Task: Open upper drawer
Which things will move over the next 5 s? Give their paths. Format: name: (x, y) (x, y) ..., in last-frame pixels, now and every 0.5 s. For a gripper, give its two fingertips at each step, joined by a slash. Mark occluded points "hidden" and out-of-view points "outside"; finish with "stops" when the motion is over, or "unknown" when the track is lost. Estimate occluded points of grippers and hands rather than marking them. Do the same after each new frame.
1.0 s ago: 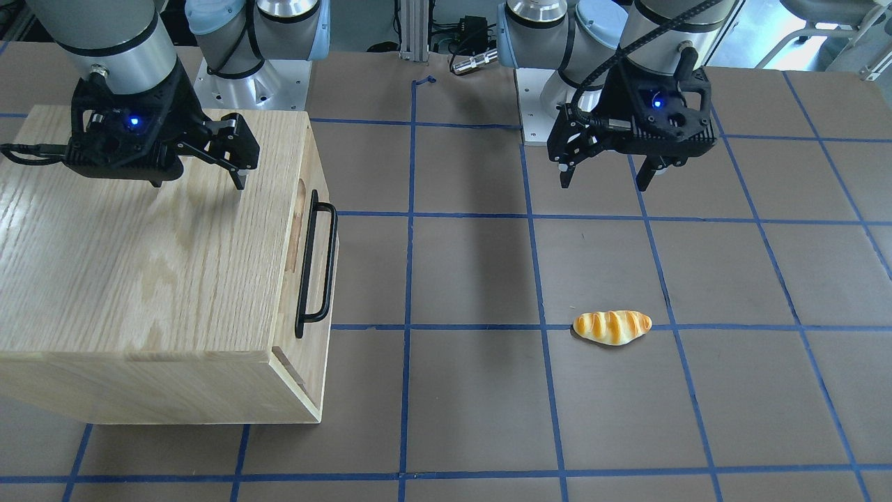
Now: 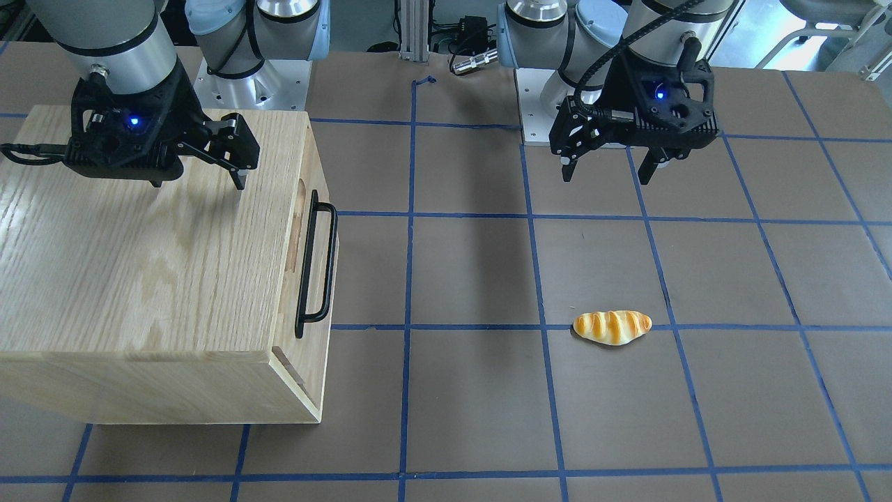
upper wooden drawer with black handle: (212, 258) (212, 258) (212, 258) (212, 258) (212, 258) (212, 258) (212, 258) (212, 258) (224, 258) (238, 258) (270, 258)
robot's left gripper: (637, 177)/(567, 176) (635, 179)/(565, 178) (586, 229)/(522, 231) (486, 278)/(424, 278) (410, 271)/(350, 265) (387, 265)/(326, 260) (380, 266)/(320, 260) (380, 269)/(321, 263) (393, 275)/(334, 268) (408, 278)/(347, 269) (440, 282)/(380, 273)

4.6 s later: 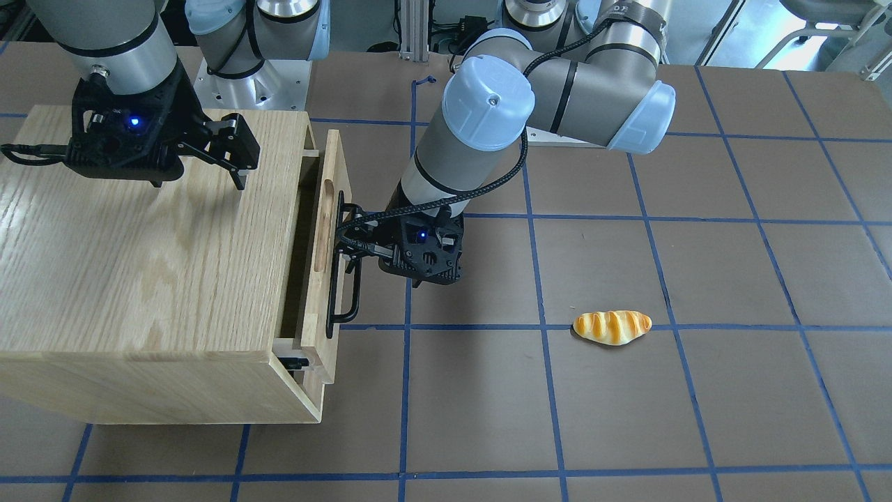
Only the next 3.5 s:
upper wooden drawer with black handle: (240, 258) (273, 258) (307, 258) (338, 258) (358, 258) (367, 258) stops
robot's left gripper: (411, 279)/(350, 270) (443, 282)/(383, 273) (478, 281)/(420, 275) (503, 277)/(445, 272) (524, 274)/(467, 270) (559, 251)/(500, 249) (656, 174)/(588, 174) (691, 143)/(617, 145)

